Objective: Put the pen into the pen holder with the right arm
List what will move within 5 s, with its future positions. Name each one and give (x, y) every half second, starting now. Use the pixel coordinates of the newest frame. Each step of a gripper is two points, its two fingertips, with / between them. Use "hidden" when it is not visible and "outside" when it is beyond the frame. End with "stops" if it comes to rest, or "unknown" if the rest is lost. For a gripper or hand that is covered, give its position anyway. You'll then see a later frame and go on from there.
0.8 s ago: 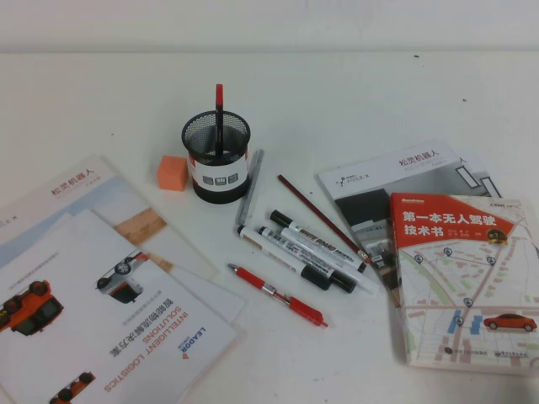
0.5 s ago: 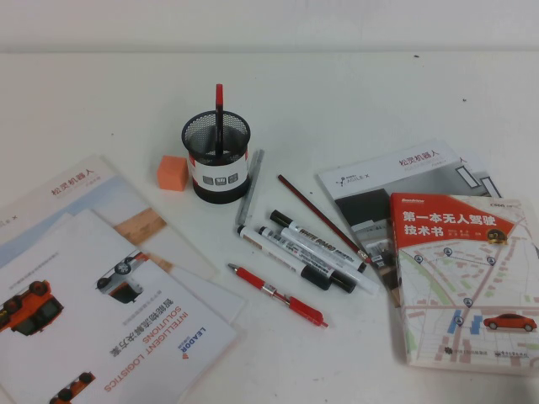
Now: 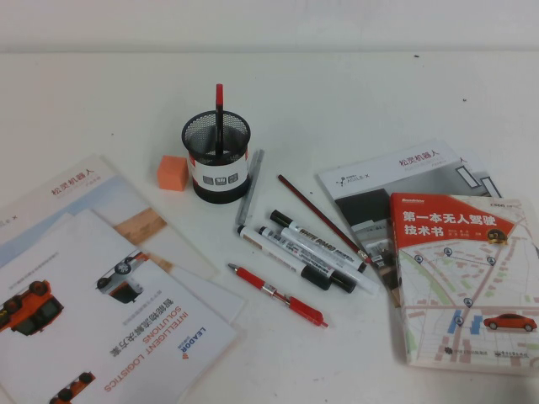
red retractable pen: (278, 295) (278, 295) (278, 295) (278, 295) (278, 295) (278, 295) (278, 295) (256, 271) (233, 132) (204, 47) (218, 120)
robot's right gripper: outside outside outside outside (406, 233)/(406, 233) (300, 264)/(301, 263) (259, 306)/(271, 285) (259, 282)/(263, 276) (231, 144)/(238, 141) (200, 41)/(207, 38) (197, 88)/(216, 81)

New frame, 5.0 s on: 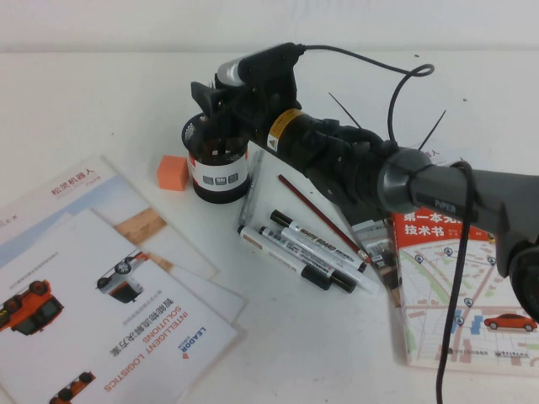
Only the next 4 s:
robot's right gripper: (197, 88)/(216, 81) (260, 98)/(261, 98) (442, 166)/(442, 166) (532, 278)/(532, 278) outside outside outside outside outside

